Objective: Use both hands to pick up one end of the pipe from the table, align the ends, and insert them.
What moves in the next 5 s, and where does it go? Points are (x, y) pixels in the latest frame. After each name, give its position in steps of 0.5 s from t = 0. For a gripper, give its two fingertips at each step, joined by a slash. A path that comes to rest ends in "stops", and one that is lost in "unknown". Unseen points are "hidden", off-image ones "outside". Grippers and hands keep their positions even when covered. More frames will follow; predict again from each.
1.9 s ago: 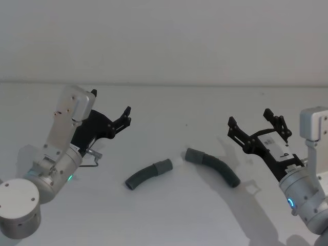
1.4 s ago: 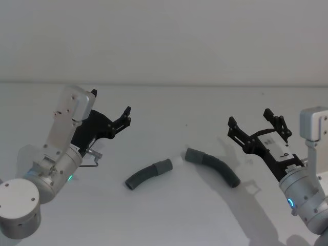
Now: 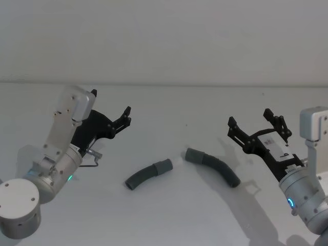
robot's left gripper: (96, 90)/(128, 108) (102, 92)/(133, 110) (119, 104)/(144, 126) (130, 119)/(150, 144) (136, 134)/(154, 161) (139, 147)/(155, 175) (141, 153)/(156, 180) (143, 155)/(158, 182) (144, 160)/(159, 186) (142, 158)/(158, 183) (142, 154)/(158, 180)
robot's right gripper: (231, 120)/(265, 111) (227, 121)/(259, 112) (219, 129)/(248, 118) (218, 142)/(244, 129) (219, 150)/(244, 136) (216, 154)/(240, 140) (212, 160)/(235, 145) (210, 163)/(232, 149) (208, 166)/(230, 151) (206, 168)/(227, 153) (204, 171)/(225, 157)

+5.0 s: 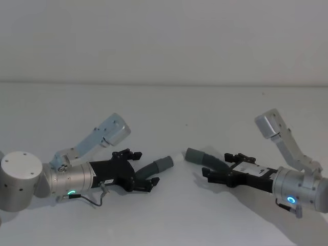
gray pipe with white connector: (155, 169) (155, 169) (155, 170) (155, 170) (155, 169) (154, 167) (153, 157) (154, 145) (154, 135) (153, 133) (152, 131)
gray pipe with socket end: (213, 164) (213, 164) (211, 166) (209, 168) (209, 168) (209, 168) (213, 162) (219, 154) (224, 147) (225, 145) (225, 143)
robot's left gripper: (142, 154)/(158, 180) (142, 154)/(158, 179) (142, 153)/(158, 179) (142, 153)/(158, 179) (144, 156)/(157, 175) (147, 162)/(152, 170) (147, 161)/(152, 169) (146, 147)/(151, 155) (147, 126)/(152, 136) (147, 116)/(151, 127) (145, 120)/(149, 131)
robot's right gripper: (204, 171)/(225, 157) (201, 174)/(222, 159) (204, 172)/(217, 163) (208, 170)/(214, 165) (208, 170)/(214, 165) (208, 170)/(214, 165) (208, 170)/(214, 165) (216, 163)/(223, 157) (226, 150)/(232, 144) (228, 148)/(235, 140) (229, 148)/(235, 141)

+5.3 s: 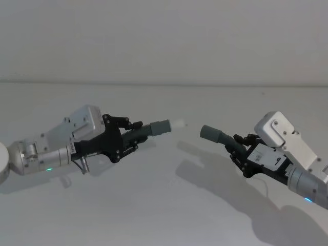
gray pipe with socket end: (226, 142) (220, 142) (217, 139) (214, 136) (211, 136) stops
robot's right gripper: (228, 147)/(235, 139) (223, 148)/(229, 139) (219, 144)/(225, 136) (217, 141)/(223, 132) (212, 141)/(217, 132) (210, 141)/(216, 133) (210, 142)/(216, 133) (211, 142)/(216, 133) stops

